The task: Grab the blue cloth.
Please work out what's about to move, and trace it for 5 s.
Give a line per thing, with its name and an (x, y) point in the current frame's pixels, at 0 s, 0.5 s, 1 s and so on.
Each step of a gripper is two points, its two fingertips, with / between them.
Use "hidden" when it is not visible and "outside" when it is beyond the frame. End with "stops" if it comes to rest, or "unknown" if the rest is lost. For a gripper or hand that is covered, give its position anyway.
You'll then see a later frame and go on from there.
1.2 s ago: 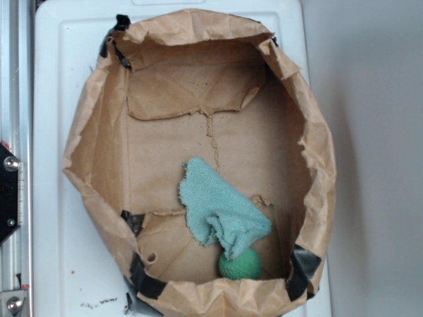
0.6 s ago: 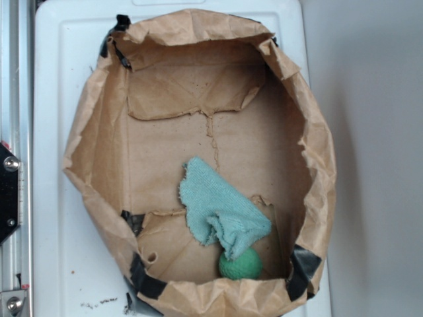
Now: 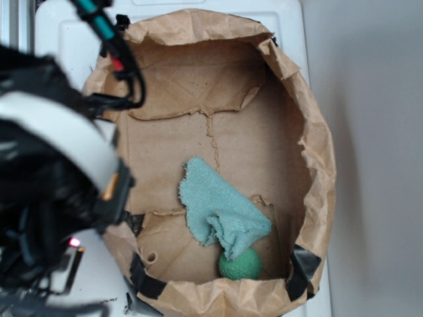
black robot gripper: (86, 162)/(69, 228) (167, 148)/(150, 210) (190, 159)/(175, 220) (209, 169)/(196, 229) (214, 174)/(201, 232) (219, 179)/(205, 236) (223, 185)/(211, 238) (223, 197)/(216, 229) (223, 203)/(220, 220) (224, 198)/(221, 212) (213, 188)/(211, 203)

